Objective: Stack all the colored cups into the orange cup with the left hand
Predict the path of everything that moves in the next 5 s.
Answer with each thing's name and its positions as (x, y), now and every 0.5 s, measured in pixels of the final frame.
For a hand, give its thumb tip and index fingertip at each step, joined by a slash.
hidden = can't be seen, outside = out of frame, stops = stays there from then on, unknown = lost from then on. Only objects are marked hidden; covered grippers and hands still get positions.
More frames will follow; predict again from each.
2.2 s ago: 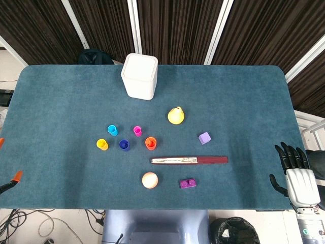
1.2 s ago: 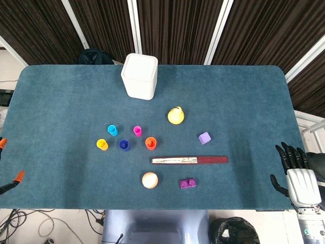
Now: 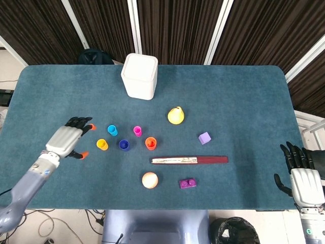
dark blue cup: (124, 145) (124, 145) (124, 145) (124, 145) (124, 145) (125, 145) (126, 144) (140, 139) (149, 139) (151, 141) (152, 142)
left robot hand: (87, 152)/(95, 128) (109, 153)/(116, 134) (116, 153)/(123, 135) (119, 153)/(126, 135) (121, 152)/(127, 137) (123, 151)/(128, 138) (124, 150)/(128, 138) (138, 145)/(143, 133) (147, 144)/(151, 132) (149, 146)/(153, 134) (150, 147)/(154, 135)
right robot hand: (276, 174)/(281, 145) (279, 174)/(286, 144) (282, 173)/(289, 144) (283, 173)/(291, 143) (283, 173)/(291, 143) (283, 172)/(292, 143) (283, 172)/(292, 143) (286, 172)/(296, 142) (290, 171)/(301, 142) (292, 171)/(303, 142) (293, 171)/(305, 142)

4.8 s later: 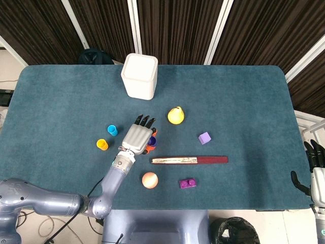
left robot hand: (150, 147)/(154, 135) (150, 147)/(154, 136) (148, 149)/(153, 134) (140, 148)/(149, 125) (107, 146)/(115, 124) (93, 149)/(101, 130) (97, 152)/(104, 135) (101, 151)/(107, 138) (100, 149)/(105, 137) stops

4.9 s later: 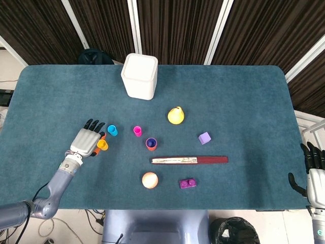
yellow cup: (102, 144) (110, 141) (135, 135) (143, 136) (148, 138) (148, 140) (149, 141) (150, 143) stops
left robot hand: (100, 148)/(104, 138) (107, 144)/(110, 135) (131, 139)/(136, 127) (139, 140)/(144, 129) (144, 142)/(149, 131) (144, 143)/(150, 132) (145, 145)/(150, 134) (143, 146)/(152, 129) (131, 139)/(140, 117) (113, 134)/(119, 114) (105, 136)/(110, 117)
right robot hand: (290, 173)/(301, 144) (291, 173)/(303, 144) (292, 173)/(305, 143) (293, 173)/(305, 143) (294, 172)/(306, 143) (295, 172)/(308, 143) (295, 172)/(308, 143) (296, 172)/(309, 143) (295, 173)/(309, 143) (293, 173)/(306, 144) (292, 173)/(304, 144)

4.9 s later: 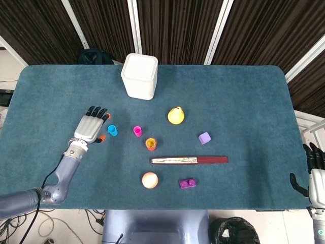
light blue cup: (113, 130) (113, 130) (113, 130) (113, 130) (113, 130) (113, 130) (118, 129) (136, 131) (146, 136) (148, 139) (149, 141)
left robot hand: (105, 135)/(110, 117) (108, 137)/(113, 119) (111, 138)/(116, 122) (113, 136)/(117, 124) (112, 135)/(116, 124) (112, 134)/(115, 124) (118, 133)/(121, 123) (135, 135)/(140, 125) (144, 141)/(150, 130) (146, 144)/(151, 133) (145, 146)/(153, 131)
right robot hand: (291, 173)/(304, 144) (292, 173)/(305, 144) (292, 173)/(305, 144) (292, 173)/(305, 144) (292, 173)/(304, 144) (291, 173)/(304, 144) (291, 173)/(304, 144) (293, 173)/(306, 144) (295, 173)/(308, 144) stops

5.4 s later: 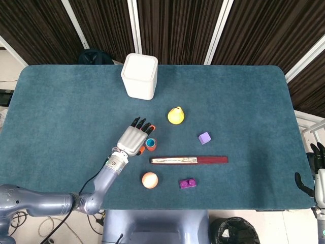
pink cup: hidden hidden (138, 131) (138, 131) (138, 131) (138, 131) (139, 131) (148, 132) (151, 134) (146, 137) (147, 140)
left robot hand: (144, 147)/(154, 128) (138, 141)/(147, 120) (134, 136)/(139, 120) (134, 135)/(138, 121) (135, 135)/(139, 123) (136, 135)/(140, 125) (137, 135)/(141, 126) (146, 136)/(151, 127) (148, 138)/(153, 129) (144, 140)/(149, 131) (145, 143)/(150, 134)

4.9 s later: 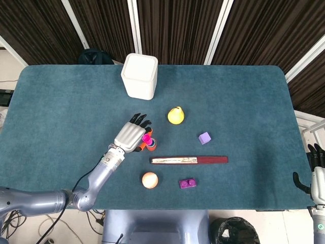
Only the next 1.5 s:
left robot hand: (145, 143)/(150, 134) (146, 145)/(152, 135) (147, 145)/(156, 128) (119, 138)/(126, 113)

